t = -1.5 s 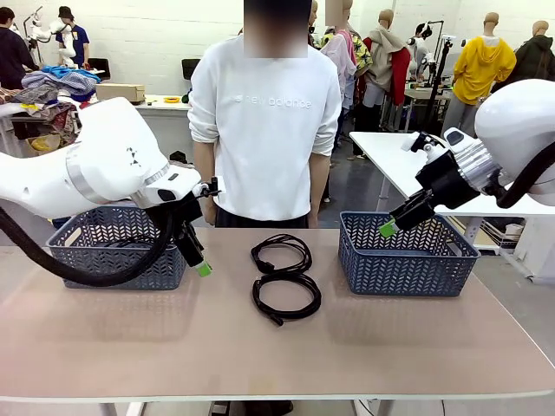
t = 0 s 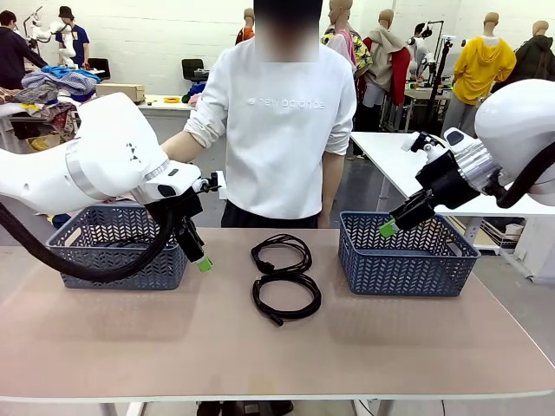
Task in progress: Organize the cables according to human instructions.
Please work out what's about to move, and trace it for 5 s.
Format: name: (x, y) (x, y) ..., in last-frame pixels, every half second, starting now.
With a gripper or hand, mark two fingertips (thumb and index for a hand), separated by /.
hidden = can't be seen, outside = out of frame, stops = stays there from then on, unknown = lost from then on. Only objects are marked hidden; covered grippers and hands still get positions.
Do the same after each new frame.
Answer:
robot's left gripper: (207, 269)/(202, 247) (207, 269)/(202, 247) (206, 269)/(203, 246) (219, 272)/(233, 248) (231, 293)/(256, 273) (238, 299)/(264, 280) (238, 299)/(264, 280) (243, 306)/(271, 289) (244, 309)/(272, 293) (246, 311)/(273, 296) (249, 314)/(271, 301)

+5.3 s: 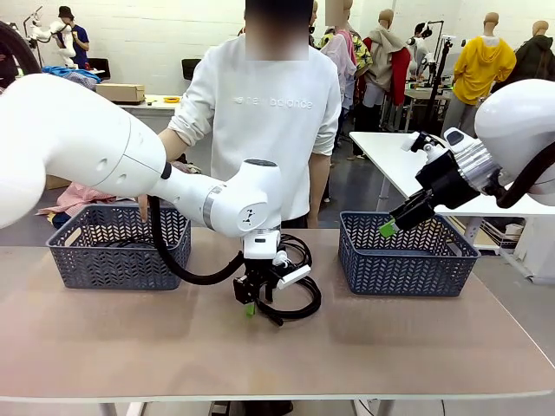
thick coiled black cable: (287, 296) (289, 296) (289, 295) (263, 271) (221, 233) (179, 195) (166, 195) (154, 196) (147, 204) (139, 217) (130, 230)
hand on the left: (152, 203)/(144, 222) (152, 203)/(145, 222) (152, 202)/(144, 221) (167, 204)/(160, 220) (191, 207)/(187, 217) (216, 211)/(213, 215) (216, 214)/(213, 219) (217, 218)/(213, 223) (212, 220)/(208, 224) stops
robot's left gripper: (253, 313)/(268, 304) (260, 308)/(261, 307) (258, 309)/(262, 307) (258, 289)/(262, 287) (218, 237)/(223, 235) (157, 217)/(160, 214) (135, 221)/(138, 218) (137, 220)/(140, 217) (128, 225)/(130, 222) (124, 238)/(125, 235) (120, 242)/(124, 233)

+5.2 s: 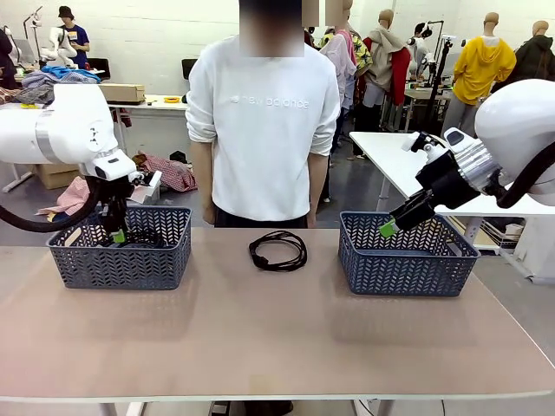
hand on the left: (213, 221)/(210, 224) (215, 220)/(211, 223) (216, 219)/(212, 223) (216, 219)/(212, 223) (216, 219)/(212, 223) (216, 219)/(212, 223) (217, 219)/(213, 223) (218, 218)/(214, 223) (213, 217)/(210, 224) outside (149, 205)/(140, 225)
robot's left gripper: (119, 242)/(125, 229) (111, 239)/(120, 221) (114, 235)/(122, 217) (114, 236)/(122, 218) (136, 229)/(141, 211) (170, 237)/(167, 217) (187, 248)/(178, 224) (195, 258)/(186, 234) stops

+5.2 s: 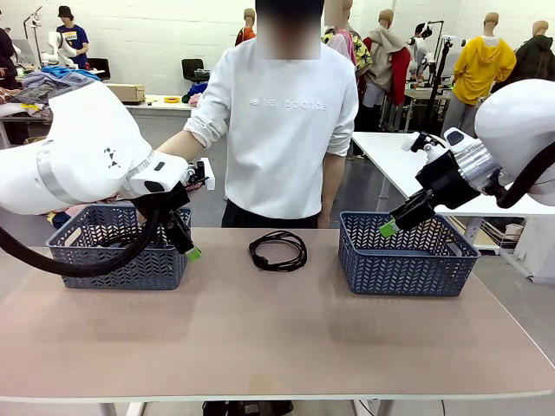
hand on the left: (149, 205)/(140, 225) (146, 203)/(138, 223) (142, 201)/(134, 222) (139, 198)/(130, 220) stops
hand on the right: (318, 231)/(322, 238) (315, 231)/(319, 238) (312, 231)/(316, 238) stops
robot's left gripper: (196, 257)/(187, 233) (196, 257)/(187, 233) (197, 252)/(195, 227) (216, 237)/(229, 217) (227, 235)/(246, 218) (226, 235)/(245, 217) (227, 238)/(250, 224) (240, 245)/(265, 234) (242, 252)/(266, 241) (244, 251)/(269, 240) (240, 256)/(266, 247)

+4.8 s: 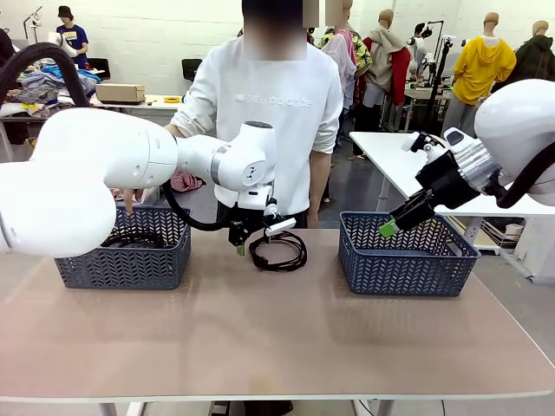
thin coiled black cable: (278, 251) (278, 251) (278, 251) (278, 251) (278, 251) (278, 241) (278, 224) (278, 206) (245, 188) (211, 182) (199, 182)
hand on the left: (139, 199)/(129, 217) (139, 199)/(130, 217) outside outside outside outside outside (212, 208)/(210, 217) (214, 215)/(211, 221) (216, 219)/(212, 224) (216, 219)/(212, 224)
robot's left gripper: (242, 254)/(267, 244) (240, 259)/(265, 249) (241, 260)/(266, 252) (242, 262)/(265, 254) (248, 261)/(259, 257) (254, 259)/(256, 258) (256, 256)/(259, 255) (257, 227)/(260, 226) (223, 203)/(226, 202) (176, 201)/(179, 199) (177, 203)/(179, 201)

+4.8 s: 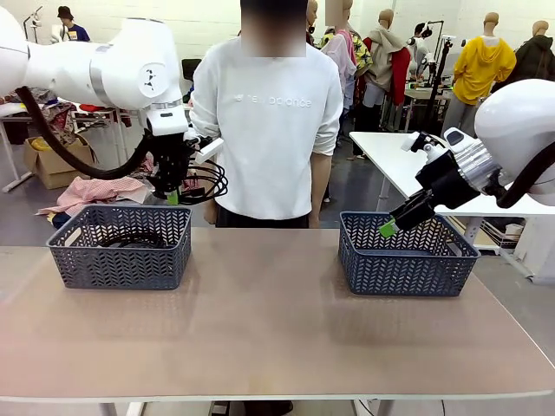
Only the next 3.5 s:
thin coiled black cable: (199, 183) (198, 180) (178, 174) (143, 181) (136, 197) (135, 220) (136, 235) (136, 235)
robot's left gripper: (175, 204)/(178, 202) (177, 203)/(180, 201) (155, 194)/(158, 191) (118, 207)/(121, 205) (115, 221)/(117, 219) (112, 228)/(120, 218) (106, 228)/(121, 209) (105, 229)/(121, 210)

